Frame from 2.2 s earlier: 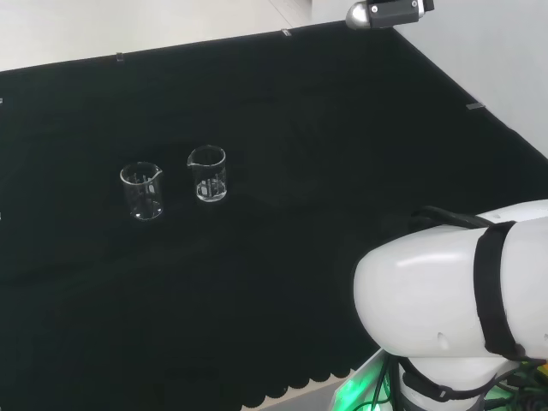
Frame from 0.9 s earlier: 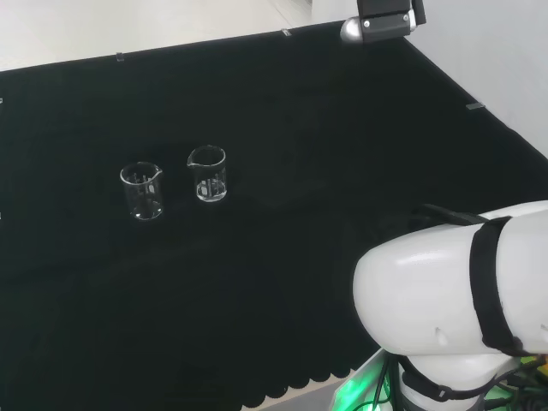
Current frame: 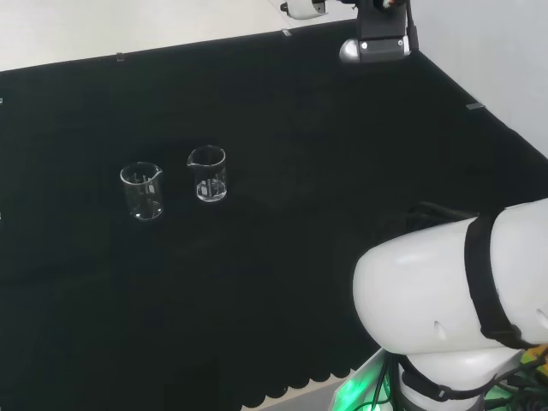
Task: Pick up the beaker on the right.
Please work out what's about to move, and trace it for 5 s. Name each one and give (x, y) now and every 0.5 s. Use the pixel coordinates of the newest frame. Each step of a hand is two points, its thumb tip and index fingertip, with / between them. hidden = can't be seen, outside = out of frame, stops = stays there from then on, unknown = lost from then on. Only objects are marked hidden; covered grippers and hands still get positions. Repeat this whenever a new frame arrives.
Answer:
five-fingered robot hand: (282, 8)/(298, 0) (283, 18)/(299, 0) (283, 30)/(300, 1) (283, 46)/(298, 10) (278, 72)/(291, 31) (271, 98)/(284, 50) (265, 109)/(276, 63) (259, 120)/(268, 76) (258, 131)/(265, 87) (258, 140)/(265, 97) (253, 149)/(257, 107)

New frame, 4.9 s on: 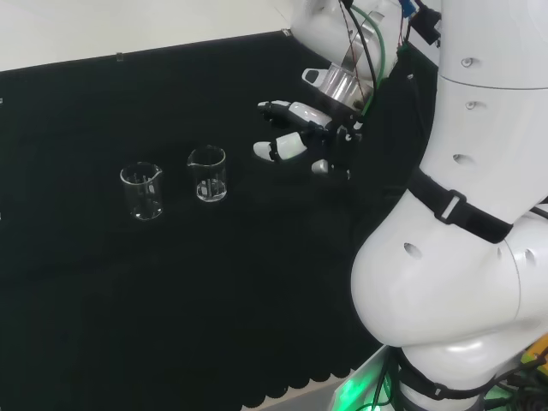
five-fingered robot hand: (254, 148)/(259, 106) (249, 151)/(249, 109) (244, 153)/(239, 113) (239, 157)/(231, 116) (235, 162)/(224, 119) (226, 167)/(212, 124) (223, 169)/(209, 126) (220, 174)/(206, 132) (216, 176)/(202, 136) (214, 177)/(201, 137) (211, 178)/(196, 138)

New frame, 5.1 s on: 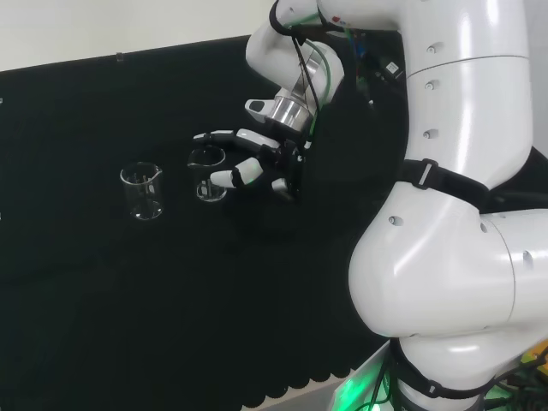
five-fingered robot hand: (211, 178)/(194, 139) (207, 180)/(191, 143) (203, 181)/(187, 147) (202, 182)/(187, 152) (203, 181)/(189, 155) (201, 181)/(186, 155) (198, 183)/(183, 156) (198, 183)/(186, 158) (198, 183)/(190, 160) (199, 183)/(194, 162) (199, 180)/(195, 158)

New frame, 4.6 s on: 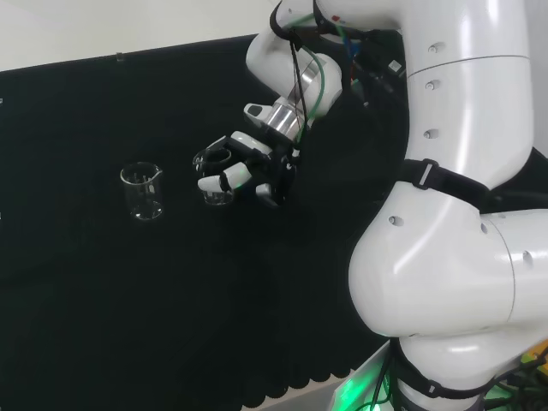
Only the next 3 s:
clear glass beaker with liquid: (215, 175) (216, 169) (218, 163) (219, 158) (217, 155) (215, 153) (213, 152)
five-fingered robot hand: (199, 183)/(194, 163) (199, 179)/(195, 157) (200, 175)/(196, 151) (200, 170)/(196, 146) (198, 169)/(193, 144) (195, 168)/(191, 142) (193, 167)/(189, 141)

